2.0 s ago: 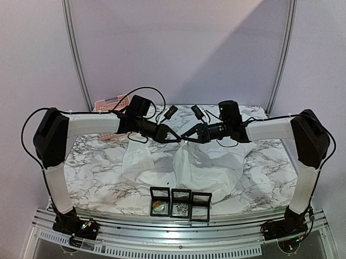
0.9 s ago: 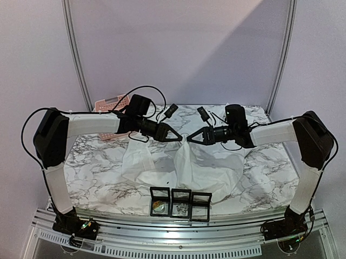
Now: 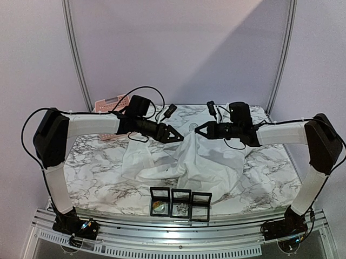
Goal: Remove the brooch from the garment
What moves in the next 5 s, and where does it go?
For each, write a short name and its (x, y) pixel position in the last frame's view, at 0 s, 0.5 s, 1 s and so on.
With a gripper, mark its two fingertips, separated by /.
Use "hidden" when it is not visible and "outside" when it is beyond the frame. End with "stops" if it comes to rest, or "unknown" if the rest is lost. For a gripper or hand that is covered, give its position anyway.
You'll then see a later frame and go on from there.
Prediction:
round blue brooch: (194, 127) (207, 119) (210, 124) (208, 127) (209, 134) (215, 139) (211, 122) (193, 121) (180, 132) (177, 135) (177, 135)
robot's left gripper: (178, 137)/(183, 139) (176, 138)/(183, 140) (184, 141)/(190, 144) (191, 131)/(201, 133) (195, 148)/(196, 148) (193, 148)/(193, 148) (172, 121)/(186, 129) (170, 121)/(174, 130) (172, 133)/(172, 138) (173, 135)/(172, 137) (173, 139)/(173, 139)
robot's right gripper: (196, 130)/(196, 130) (209, 121)/(209, 121) (211, 126)/(211, 126) (209, 129)/(209, 129) (209, 134)/(209, 134) (215, 142)/(215, 142) (218, 121)/(219, 121) (195, 119)/(195, 119) (184, 134)/(184, 133) (181, 137)/(181, 137) (180, 138)/(180, 137)

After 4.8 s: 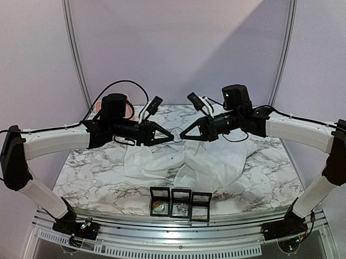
round blue brooch: (177, 135) (177, 135) (177, 129) stops
robot's left gripper: (173, 137)/(173, 138) (174, 138)/(174, 138) (173, 132)/(173, 132) stops
robot's right gripper: (181, 137)/(181, 137) (179, 140)/(180, 137) (174, 142)/(176, 138) (173, 137)/(176, 133) (174, 133)/(175, 131) stops

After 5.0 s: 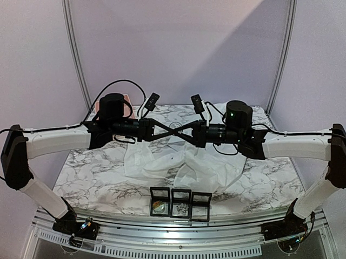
round blue brooch: (176, 129) (176, 129) (176, 128) (177, 129) (179, 130) (180, 132) (182, 131) (181, 130) (178, 129) (174, 133) (173, 137)
robot's left gripper: (173, 132)/(173, 132) (172, 132)/(172, 132) (172, 131)/(172, 131) (174, 132)/(174, 133) (175, 133)/(175, 133) (176, 134)/(176, 134) (177, 134)/(177, 134) (177, 133)/(177, 133) (175, 131)/(175, 131) (171, 136)/(171, 136) (170, 140)/(170, 140)
robot's right gripper: (174, 131)/(174, 131) (174, 131)/(175, 130) (175, 130)/(175, 130) (177, 132)/(177, 132) (178, 132)/(178, 132) (180, 133)/(181, 133) (182, 133)/(183, 132) (182, 130)/(184, 130) (179, 129)/(181, 128) (186, 124)/(192, 122) (197, 114)/(205, 112)

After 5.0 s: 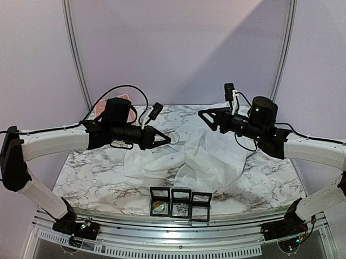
round blue brooch: (173, 138) (175, 161) hidden hidden hidden hidden hidden hidden hidden hidden hidden
robot's left gripper: (170, 141)/(170, 141) (170, 163)/(170, 163) (185, 202)/(186, 203) (195, 210)/(195, 211) (198, 209)/(198, 210) (196, 208)/(196, 208) (195, 203)/(195, 204) (195, 201)/(195, 201) stops
robot's right gripper: (199, 113)/(207, 111) (220, 108)/(230, 109) (222, 113)/(232, 113) (223, 114)/(232, 114) (223, 114)/(233, 115) (224, 114)/(234, 115) stops

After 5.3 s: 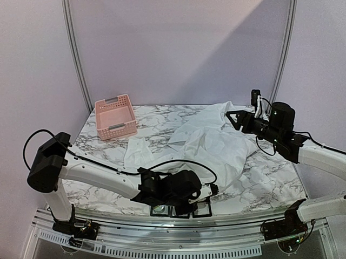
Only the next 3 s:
robot's left gripper: (196, 199)/(197, 201) (197, 200)/(198, 203) (194, 200)/(197, 216) (190, 176)/(197, 199) (137, 128)/(155, 133) (81, 121)/(99, 115) (70, 137)/(89, 130)
robot's right gripper: (227, 113)/(236, 115) (228, 113)/(237, 115) (228, 114)/(237, 115) (227, 115)/(239, 116) (248, 110)/(262, 115) (270, 117)/(284, 123) (273, 126)/(288, 130)

